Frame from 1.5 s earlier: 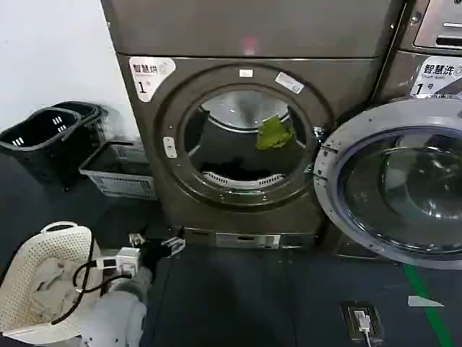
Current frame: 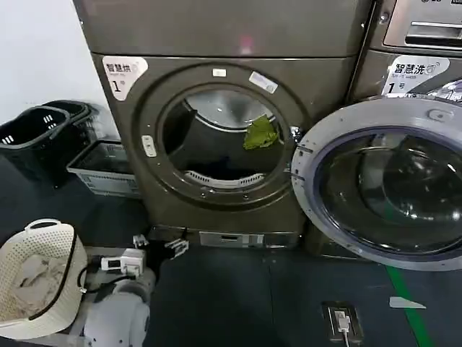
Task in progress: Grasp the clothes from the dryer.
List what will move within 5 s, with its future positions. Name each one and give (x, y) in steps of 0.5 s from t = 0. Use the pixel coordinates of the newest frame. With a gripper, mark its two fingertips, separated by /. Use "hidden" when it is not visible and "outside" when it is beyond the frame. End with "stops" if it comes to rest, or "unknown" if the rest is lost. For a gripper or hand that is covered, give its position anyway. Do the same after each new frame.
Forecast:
left gripper: (152, 227)/(186, 230) (152, 227)/(187, 230) (152, 226)/(188, 231) (153, 226)/(188, 230) (153, 225)/(188, 229) (152, 225)/(188, 229) (153, 224)/(188, 229) (152, 225)/(188, 230) (153, 225)/(189, 230) (154, 223)/(190, 228) (159, 213)/(192, 218)

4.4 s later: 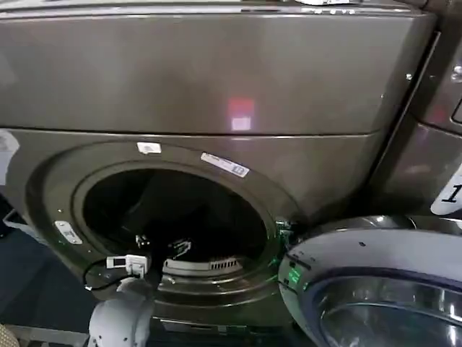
left gripper: (153, 224)/(189, 230) (158, 216)/(191, 220) (164, 202)/(193, 210) (173, 194)/(193, 214) (186, 192)/(191, 220) (191, 190)/(189, 218) (189, 194)/(187, 220) (188, 197)/(186, 223) (186, 199)/(189, 224) (177, 202)/(199, 220) (167, 216)/(204, 222)

